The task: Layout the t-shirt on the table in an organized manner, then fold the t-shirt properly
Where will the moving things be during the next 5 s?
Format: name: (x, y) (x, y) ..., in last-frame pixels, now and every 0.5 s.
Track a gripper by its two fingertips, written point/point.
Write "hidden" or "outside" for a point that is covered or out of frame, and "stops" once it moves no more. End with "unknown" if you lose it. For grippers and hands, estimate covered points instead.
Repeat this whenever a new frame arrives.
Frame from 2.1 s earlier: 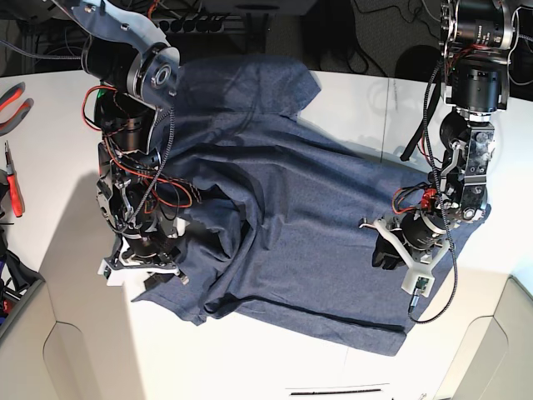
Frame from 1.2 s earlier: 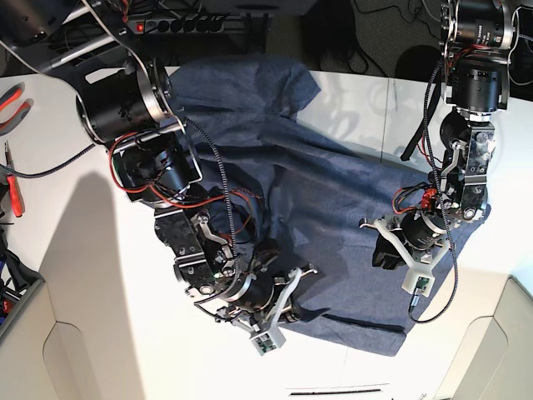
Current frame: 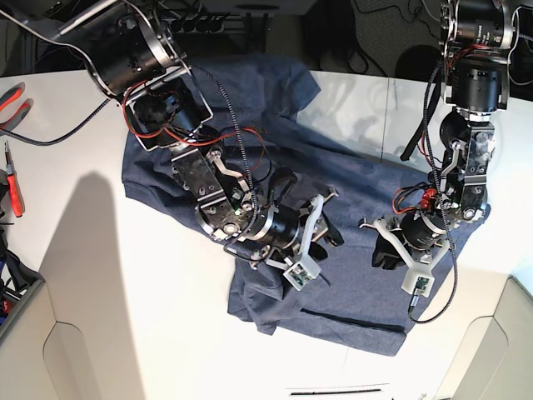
blue t-shirt: (296, 205) (296, 205) (296, 205) (306, 203) (306, 203) (306, 203) (306, 203) (305, 203) (297, 205) (290, 206) (277, 206)
robot's right gripper: (338, 243)/(324, 254) (245, 292)/(227, 298) (258, 240)/(241, 243) (297, 206)/(281, 213) (292, 248)/(273, 256) (292, 221)/(270, 230) (282, 227)/(281, 227) (267, 248)/(266, 249) (222, 290)/(221, 290) (134, 282)/(133, 282) (94, 270)/(81, 268)

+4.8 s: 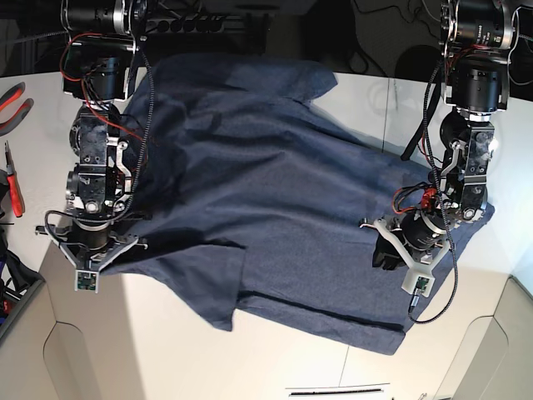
blue t-shirt: (278, 206) (276, 206) (275, 206) (271, 206) (262, 207) (253, 208) (246, 208) stops
robot's left gripper: (380, 258)/(368, 255) (380, 258)/(368, 254) (380, 258)/(368, 255) (380, 258)/(368, 254) (380, 259)/(368, 255) (380, 258)/(368, 255) (382, 258)/(370, 255) (403, 260)/(402, 259) (413, 216)/(412, 216) (410, 209)/(409, 209) (403, 191)/(402, 191)
robot's right gripper: (94, 271)/(93, 271) (73, 268)/(52, 263) (146, 279)/(146, 279) (109, 264)/(109, 263) (119, 217)/(119, 217) (75, 224)/(75, 224) (81, 285)/(81, 285) (139, 248)/(139, 248) (142, 193)/(142, 193) (112, 167)/(111, 167) (111, 178)/(111, 178)

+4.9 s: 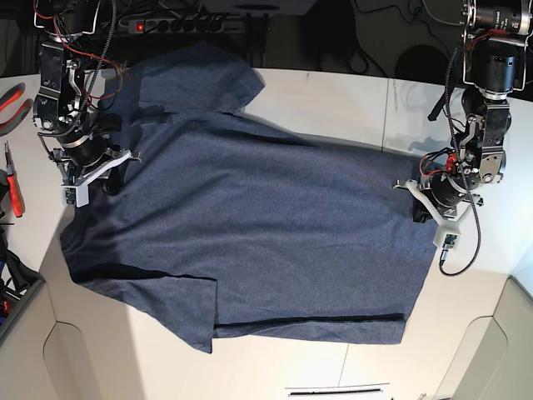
robot's left gripper: (404, 192)/(403, 192) (407, 183)/(406, 182) (412, 187)/(411, 187) (429, 214)/(425, 213) (435, 213)/(426, 211) (439, 221)/(430, 219) (436, 207)/(427, 206) (427, 198)/(418, 197) (419, 199)/(410, 197) (419, 196)/(410, 194) (415, 201)/(406, 199)
robot's right gripper: (115, 174)/(114, 174) (88, 173)/(88, 173) (89, 174)/(89, 174) (85, 192)/(85, 192) (94, 234)/(93, 234) (86, 242)/(65, 240) (45, 241)/(27, 238) (41, 148)/(27, 145) (52, 142)/(39, 138) (70, 120)/(58, 115) (71, 107)/(61, 100)

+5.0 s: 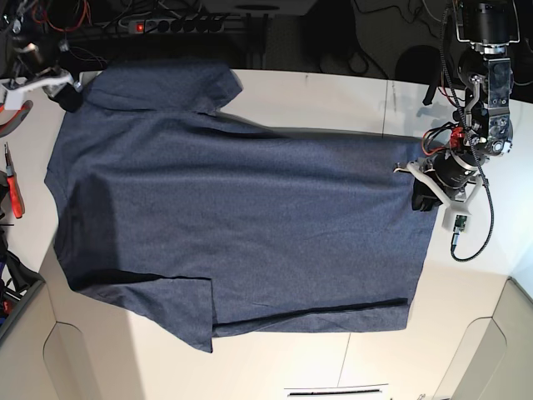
blue t-shirt: (233, 208) (233, 208) (233, 208) (233, 208) (233, 208) (233, 208) (233, 208) (240, 201) (248, 189) (249, 176) (253, 171)
robot's left gripper: (415, 201)/(406, 199) (415, 202)/(406, 200) (436, 217)/(427, 218) (499, 180)/(488, 186) (460, 150)/(443, 160) (432, 158)/(416, 167) (419, 159)/(417, 160) (440, 159)/(439, 160) (441, 120)/(441, 121) (438, 115)/(437, 116) (457, 94)/(457, 95)
robot's right gripper: (71, 107)/(61, 100) (82, 114)/(75, 106) (86, 105)/(85, 105) (86, 106)/(85, 106) (86, 107)/(85, 107) (86, 107)/(86, 106) (86, 107)/(86, 107) (77, 104)/(77, 103) (75, 99)/(74, 99) (74, 75)/(73, 75) (76, 61)/(75, 60)

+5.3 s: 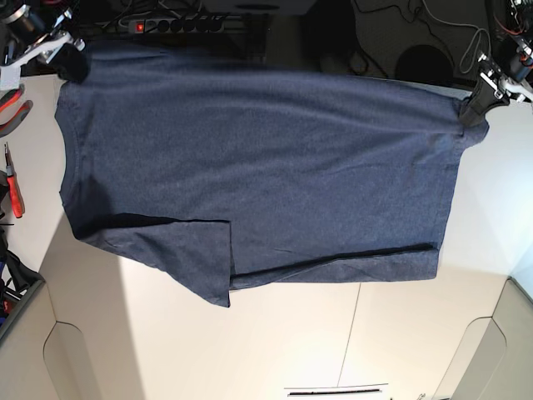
blue t-shirt: (257, 168) (253, 182) (249, 196) stops
robot's left gripper: (462, 115)/(462, 116) (467, 148)/(467, 149) (441, 158)/(440, 159) (437, 165)/(436, 166) (442, 185)/(441, 185) (450, 186)/(448, 187) (455, 197)/(449, 201) (467, 189)/(454, 198) (482, 190)/(470, 199) (471, 195)/(462, 201) (426, 190)/(416, 194)
robot's right gripper: (75, 81)/(74, 81) (57, 161)/(56, 160) (74, 176)/(73, 175) (81, 180)/(80, 180) (76, 182)/(74, 181) (77, 181)/(76, 181) (76, 181)/(75, 181) (85, 183)/(68, 177) (66, 193)/(50, 187) (62, 158)/(49, 152) (106, 109)/(94, 102)

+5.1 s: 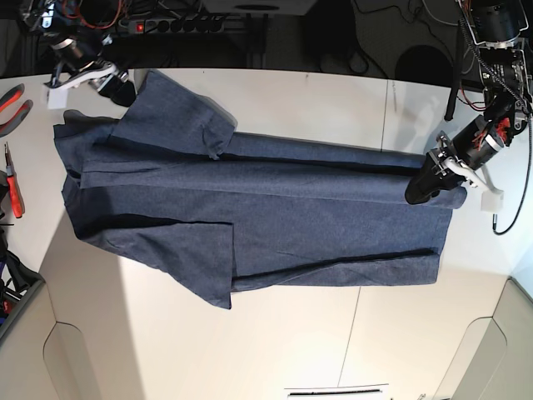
robot's right gripper: (121, 102)/(110, 96) (181, 98)/(177, 97) (194, 124)/(193, 124) (176, 226)/(175, 226) (179, 244)/(161, 243) (120, 228)/(100, 231) (91, 231)/(75, 246) (98, 242)/(87, 259) (106, 218)/(99, 238) (97, 222)/(90, 240) (99, 228)/(92, 247)

